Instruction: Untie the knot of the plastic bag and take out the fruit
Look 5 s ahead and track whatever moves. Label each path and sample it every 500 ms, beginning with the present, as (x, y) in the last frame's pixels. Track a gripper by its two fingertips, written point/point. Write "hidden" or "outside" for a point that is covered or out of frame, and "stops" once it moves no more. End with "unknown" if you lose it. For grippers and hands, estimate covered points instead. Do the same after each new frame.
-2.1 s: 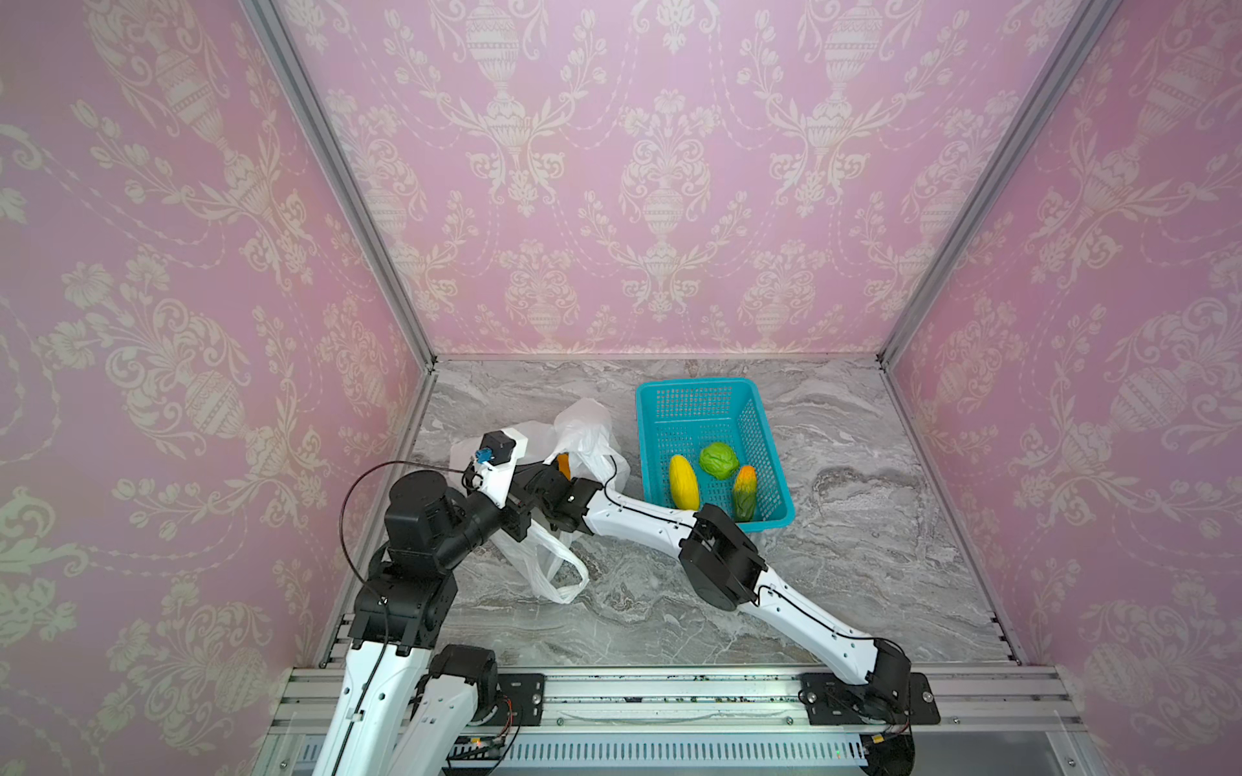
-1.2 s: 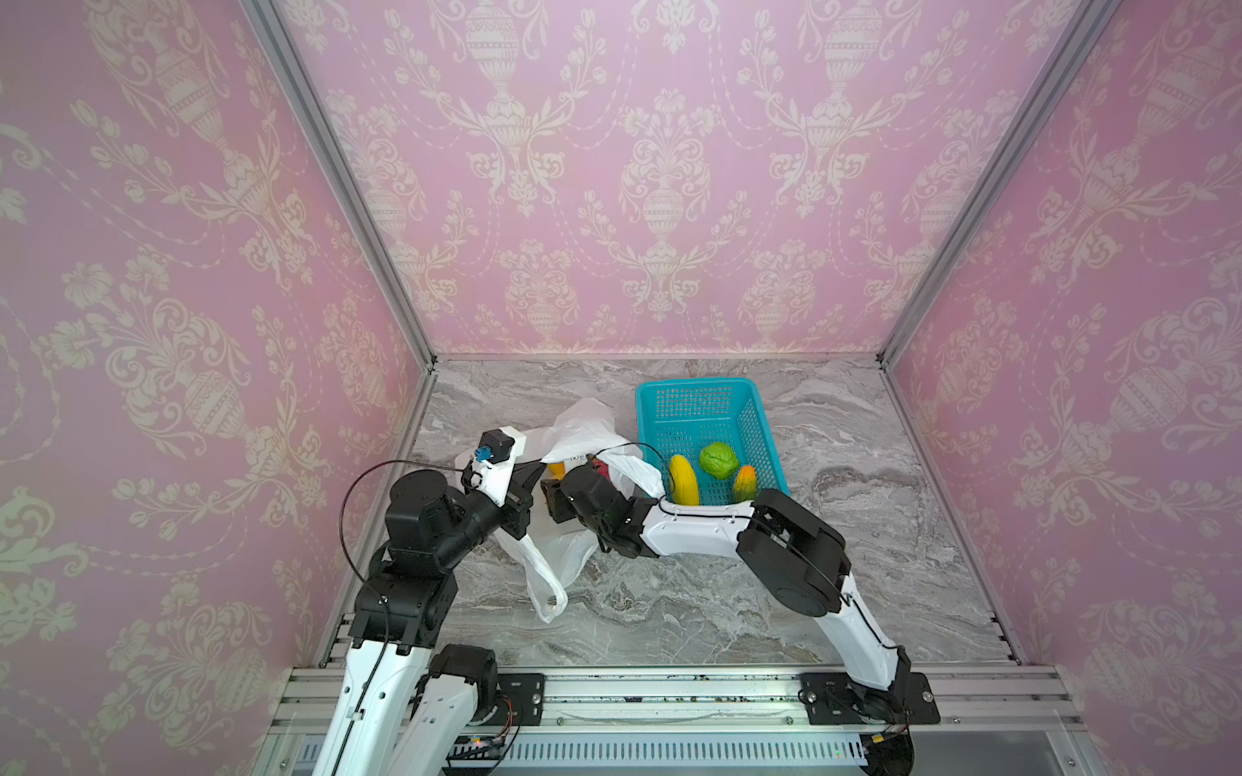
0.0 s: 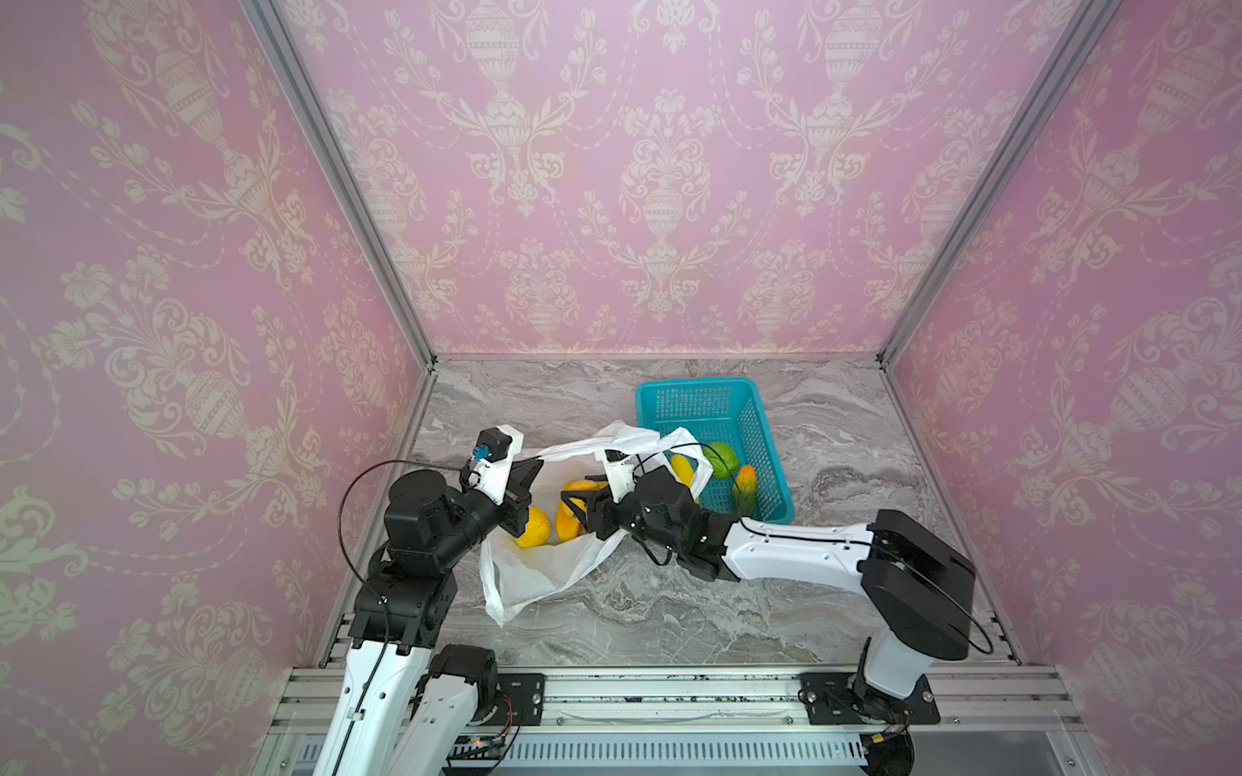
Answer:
yellow-orange bell pepper: (582, 499) (560, 542) (659, 520) (744, 466) hidden hidden hidden (720, 491) stops
robot's right gripper: (565, 494)/(585, 481) (535, 555)/(554, 535) (625, 531)/(642, 504) (747, 446)/(774, 443) (705, 448)/(728, 448) (699, 465)/(722, 466) (697, 462)/(736, 464) (738, 457)/(770, 453) (665, 551)/(690, 515) (602, 604)/(626, 552) (650, 592)/(674, 539)

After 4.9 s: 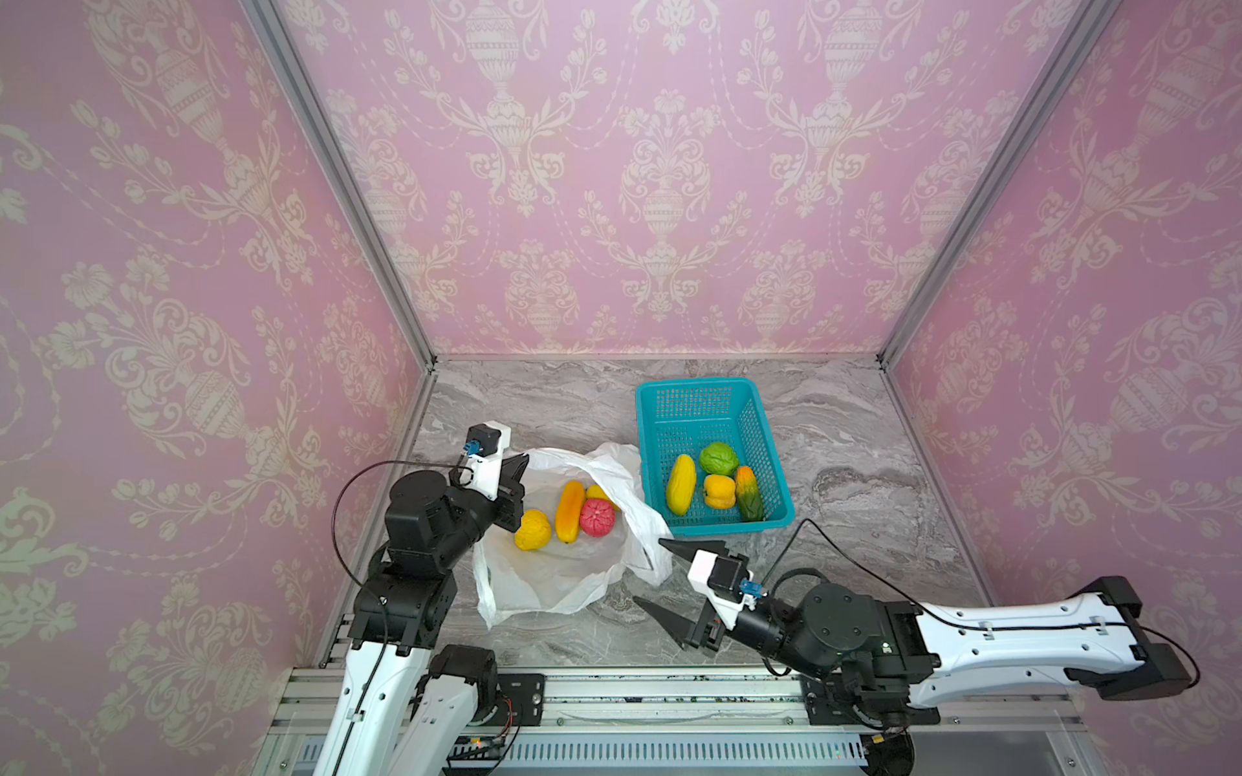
robot's left gripper: (527, 458)/(528, 459) (509, 447)/(511, 448) stops
robot's right gripper: (631, 598)/(655, 545) (552, 615)/(577, 568) (538, 576)/(565, 547) (576, 615)/(604, 567) (480, 623)/(506, 587) (503, 570)/(533, 544) (509, 621)/(550, 572) (534, 592)/(569, 558) (519, 554)/(544, 531) (515, 543)/(547, 518) (513, 535)/(547, 511)

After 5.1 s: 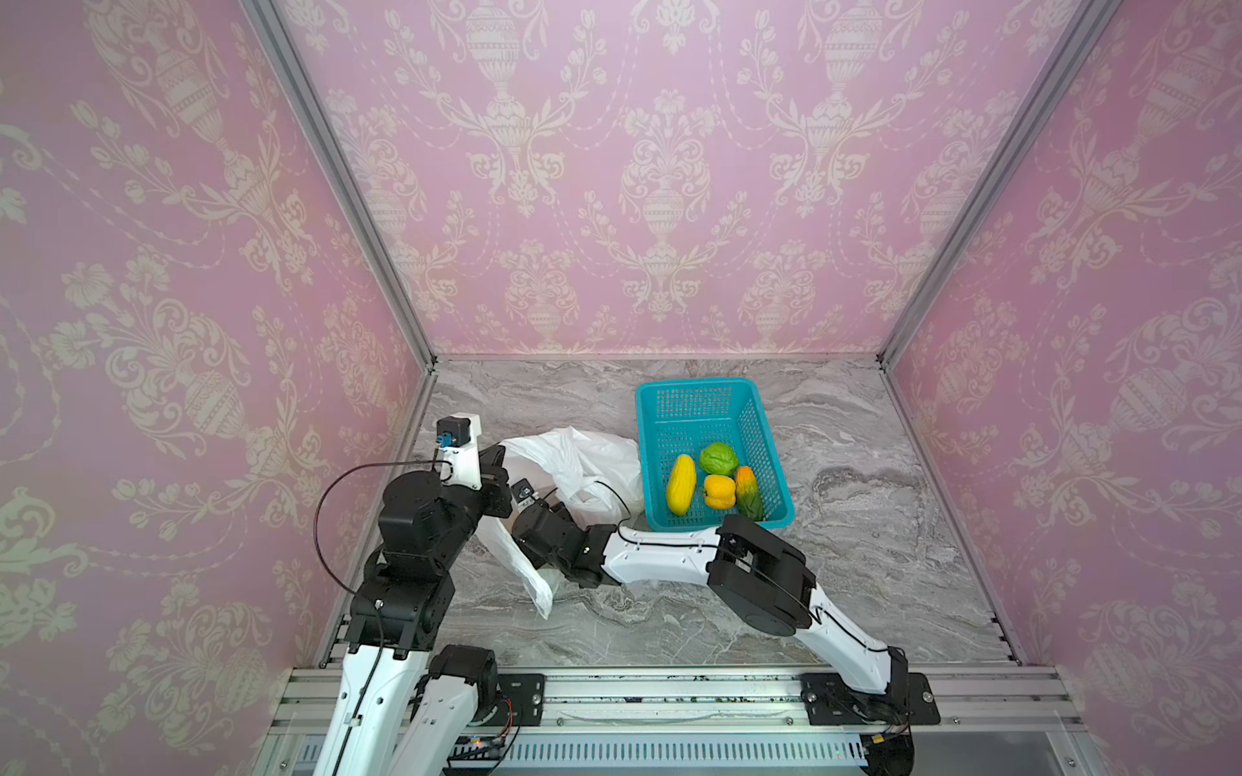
round yellow lemon: hidden hidden (621, 515) (722, 468) (713, 457) (697, 464) (698, 465) (699, 466) (699, 466) (699, 466) hidden
robot's left gripper: (502, 447)/(504, 447) (500, 447)/(502, 447) (499, 448)/(500, 448) (498, 448)/(499, 448) (498, 448)/(499, 449) (496, 448)/(498, 448) (496, 448)/(498, 448) (496, 448)/(498, 448) (489, 447)/(491, 447) (452, 456)/(454, 456) (509, 452)/(511, 452)
robot's right gripper: (515, 534)/(545, 513) (539, 530)/(566, 509) (600, 528)/(625, 501) (714, 464)/(747, 453) (692, 445)/(720, 440) (679, 461)/(715, 455) (697, 454)/(735, 447) (631, 521)/(669, 484) (616, 498)/(621, 494) (614, 484)/(614, 484) (679, 450)/(681, 450)

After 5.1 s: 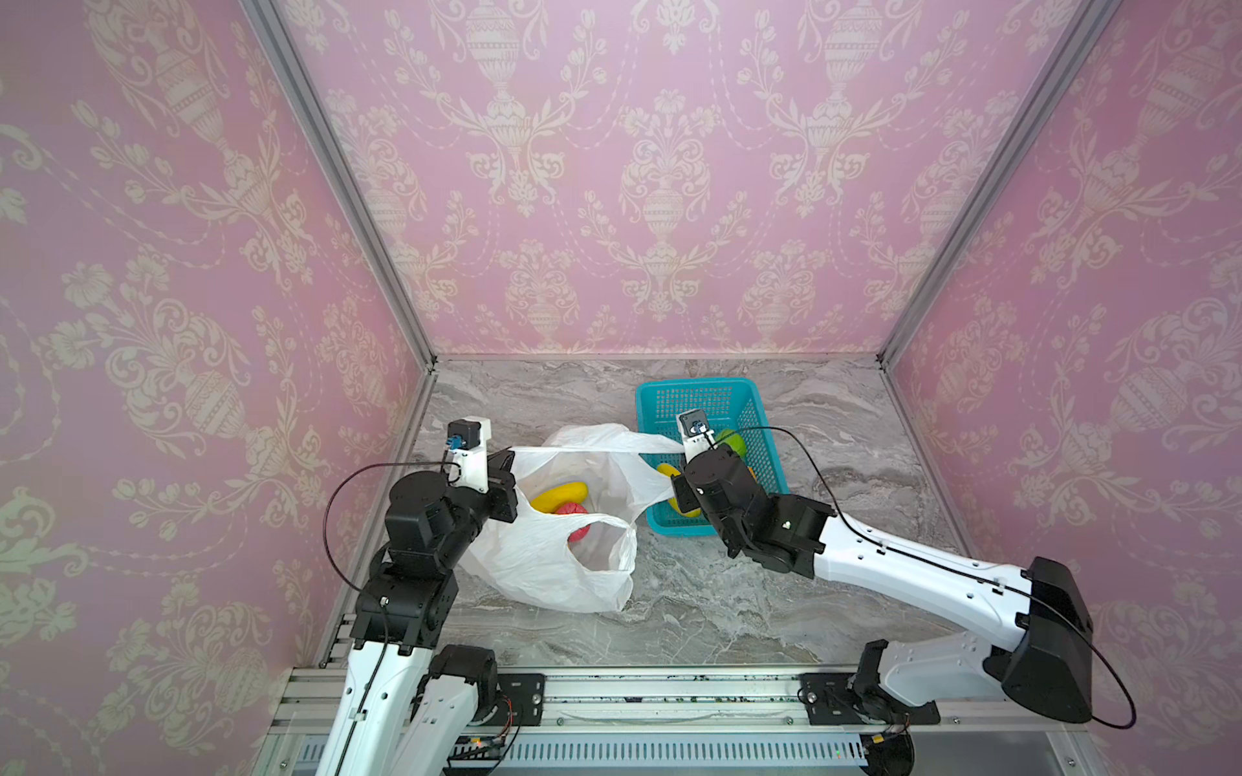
round red fruit: (572, 522) (574, 526) (574, 526) (569, 524) (559, 528) hidden hidden (580, 504) (607, 508) (653, 498) (739, 462)
long orange fruit: hidden hidden hidden (538, 528) (525, 520) (523, 520) (522, 509) stops
robot's right gripper: (683, 451)/(689, 449) (682, 492)/(714, 470) (628, 515)/(636, 508) (537, 579)/(549, 566) (528, 575)/(546, 558) (533, 532)/(572, 503) (541, 517)/(571, 497) (565, 523)/(590, 503) (593, 518)/(618, 496) (637, 510)/(662, 487) (732, 456)/(764, 451)

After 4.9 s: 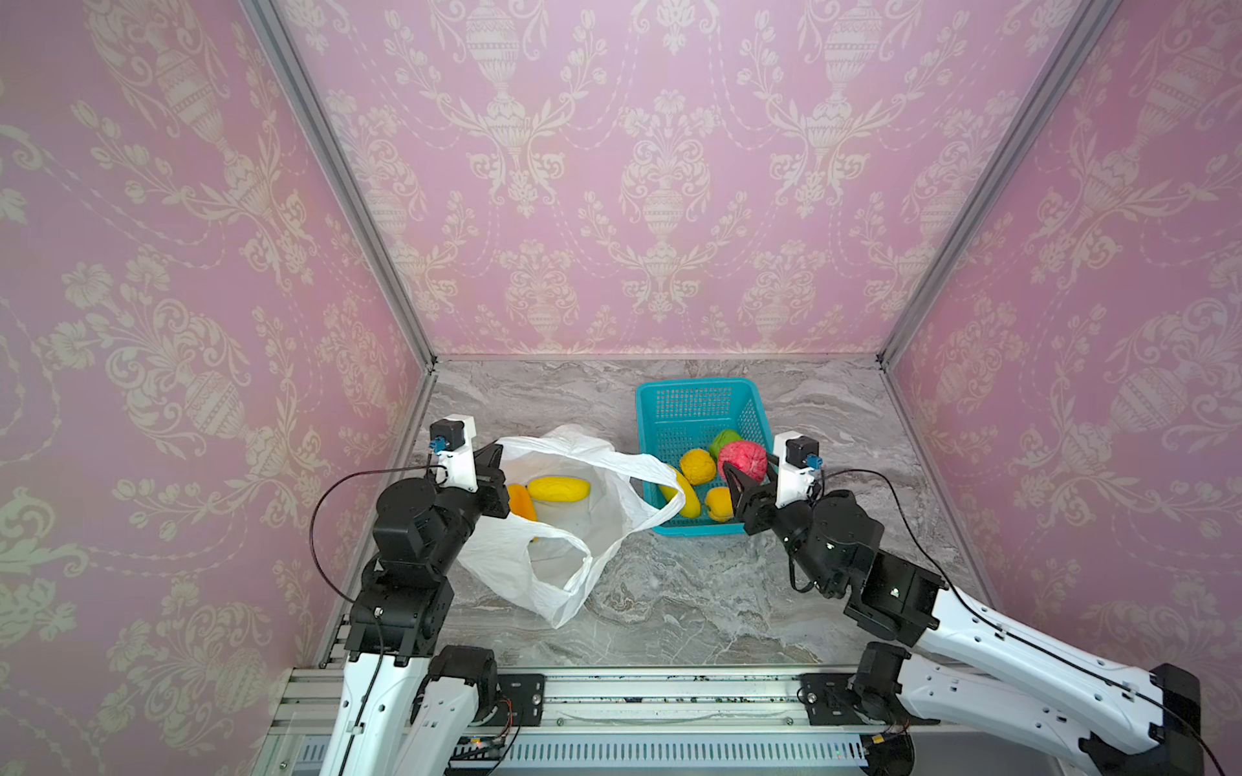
round yellow lemon: (699, 466) (692, 461) (684, 451) (681, 439) stops
round red fruit: (743, 464) (722, 453) (704, 444) hidden (706, 477) stops
robot's right gripper: (725, 464)/(757, 455) (705, 457)/(733, 454) (689, 437)/(718, 435) (681, 448)/(718, 445) (699, 456)/(735, 446) (640, 544)/(662, 513) (584, 552)/(600, 529) (568, 540)/(581, 524) (600, 512)/(620, 492) (581, 522)/(598, 504) (546, 537)/(578, 495)

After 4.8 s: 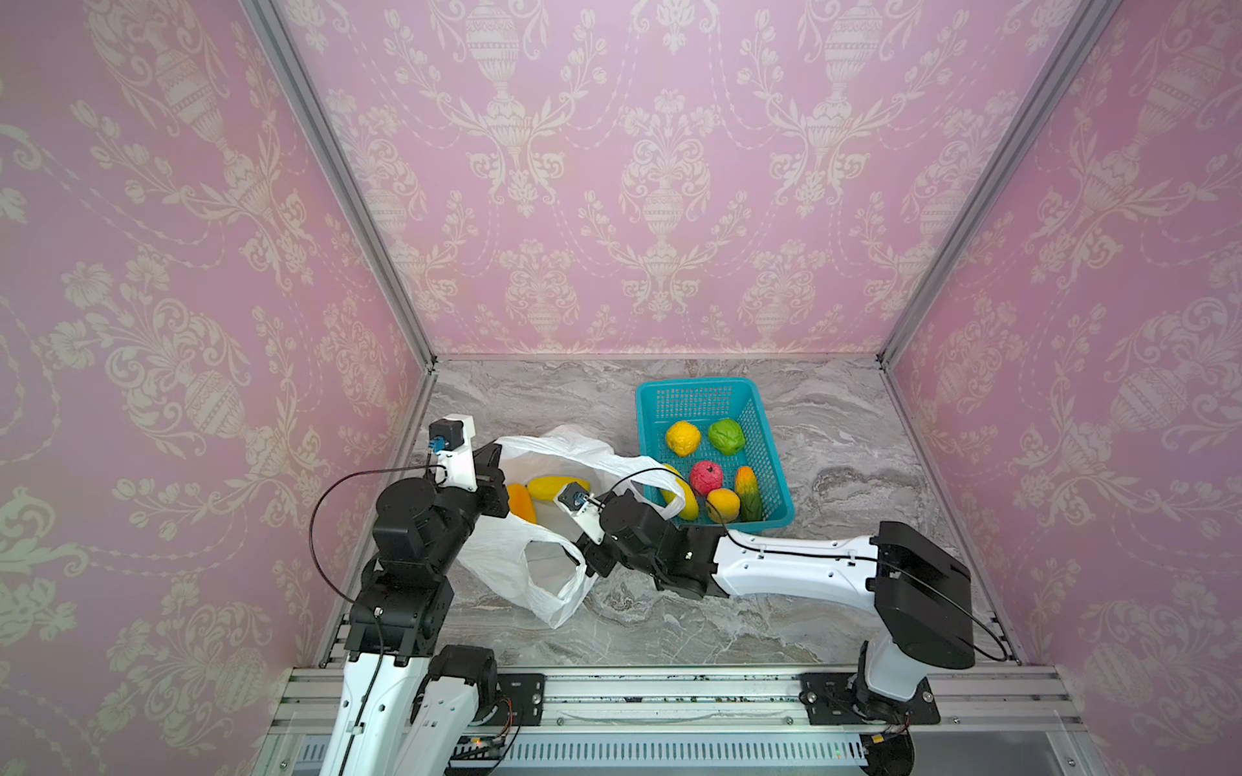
long orange fruit: (522, 508) hidden hidden (520, 487) (517, 489) hidden hidden (526, 506) (578, 495) (661, 463) (724, 427)
robot's right gripper: (560, 541)/(586, 505) (527, 530)/(558, 488) (535, 516)/(563, 477) (552, 496)/(568, 475) (549, 514)/(563, 495) (515, 500)/(546, 467) (523, 500)/(538, 485) (538, 518)/(552, 503) (581, 522)/(596, 503) (687, 484)/(706, 469) (710, 444)/(730, 440)

